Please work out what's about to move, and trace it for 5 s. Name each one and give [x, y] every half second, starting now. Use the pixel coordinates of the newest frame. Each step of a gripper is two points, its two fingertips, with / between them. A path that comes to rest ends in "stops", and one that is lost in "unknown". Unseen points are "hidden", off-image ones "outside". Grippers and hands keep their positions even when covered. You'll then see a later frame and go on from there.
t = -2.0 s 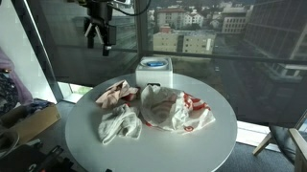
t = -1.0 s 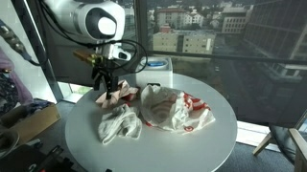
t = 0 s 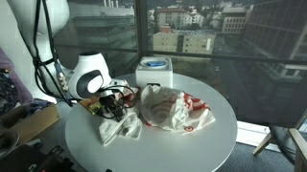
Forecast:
white towel: [120, 125] [120, 124] [125, 123] [133, 112] [143, 96] [154, 80] [158, 88] [160, 102] [160, 110] stops
gripper: [119, 120]/[108, 113] [118, 120]/[113, 117] [123, 118]/[122, 117] [138, 98]/[137, 98] [155, 70]/[154, 70] [159, 54]/[158, 53] [157, 76]/[156, 76] [162, 87]/[161, 87] [163, 99]/[162, 99] [175, 89]/[171, 86] [151, 86]/[144, 81]

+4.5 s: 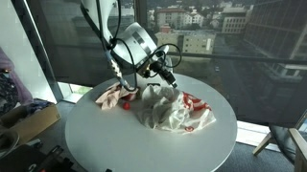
white towel: [161, 111] [161, 111] [161, 111] [161, 111] [161, 111] [161, 112] [161, 113] [157, 109] [151, 104] [148, 106] [147, 107]
white and red plastic bag: [176, 110] [176, 110] [176, 110] [176, 110] [176, 110] [176, 110] [176, 110] [170, 108] [164, 104] [161, 106] [161, 106]
gripper: [176, 87]/[171, 84] [149, 87]/[142, 82] [130, 100]/[121, 96] [138, 99]/[128, 96] [146, 100]/[136, 98] [149, 101]/[144, 100] [143, 108]/[143, 108] [140, 92]/[140, 91] [134, 87]/[134, 87] [131, 91]/[129, 89] [129, 80]/[121, 75]

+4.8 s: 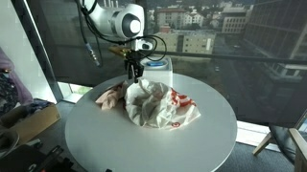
pink cloth: [115, 95] [115, 95] [115, 95] [115, 96] [115, 96] [117, 85] [123, 67] [136, 61] [142, 68] [139, 80] [142, 91]
gripper: [137, 83]/[131, 80] [110, 80]/[99, 76] [102, 90]/[91, 86] [118, 94]/[107, 93] [121, 97]/[115, 97] [117, 84]/[115, 83] [121, 62]/[119, 61] [132, 48]/[130, 47] [139, 64]/[138, 63] [129, 75]/[128, 74] [143, 82]/[142, 81]

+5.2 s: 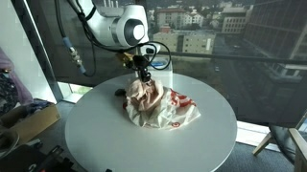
pink cloth: [144, 95] [144, 101] [147, 100] stops
plush radish with green leaves: [126, 95] [126, 95] [126, 95] [126, 95] [126, 95] [126, 95] [126, 95] [126, 95] [127, 95] [121, 82] [133, 80]
gripper: [146, 87]/[144, 86] [145, 100]/[144, 98] [152, 98]/[150, 98] [162, 91]/[156, 91] [150, 69]/[140, 67] [118, 78]/[107, 75] [123, 90]/[113, 87] [134, 94]/[123, 92] [134, 96]/[129, 95] [123, 82]/[122, 81] [138, 64]/[137, 64]

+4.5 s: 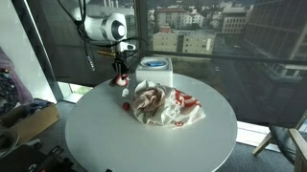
plush radish with green leaves: [120, 81] [134, 79] [145, 80] [146, 89] [148, 97] stops
gripper: [123, 80]/[122, 79] [139, 64]/[138, 64] [146, 82]/[145, 81] [151, 99]/[150, 98] [154, 105]/[152, 104] [160, 94]/[153, 92] [158, 78]/[148, 76] [125, 86]/[115, 81] [122, 100]/[112, 95] [127, 106]/[117, 101] [132, 105]/[122, 100]

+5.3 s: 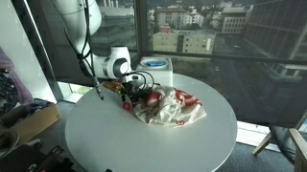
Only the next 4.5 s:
small red toy strawberry: [126, 106] [127, 107] [131, 103] [142, 91] [151, 88] [153, 94] stops
gripper: [134, 107]/[124, 102] [132, 108]/[126, 106] [132, 102]/[128, 100] [148, 80]/[143, 77] [154, 90]/[149, 88] [158, 98]/[152, 95] [165, 84]/[155, 82] [142, 81]/[132, 77] [130, 86]/[121, 83] [134, 89]/[124, 86]

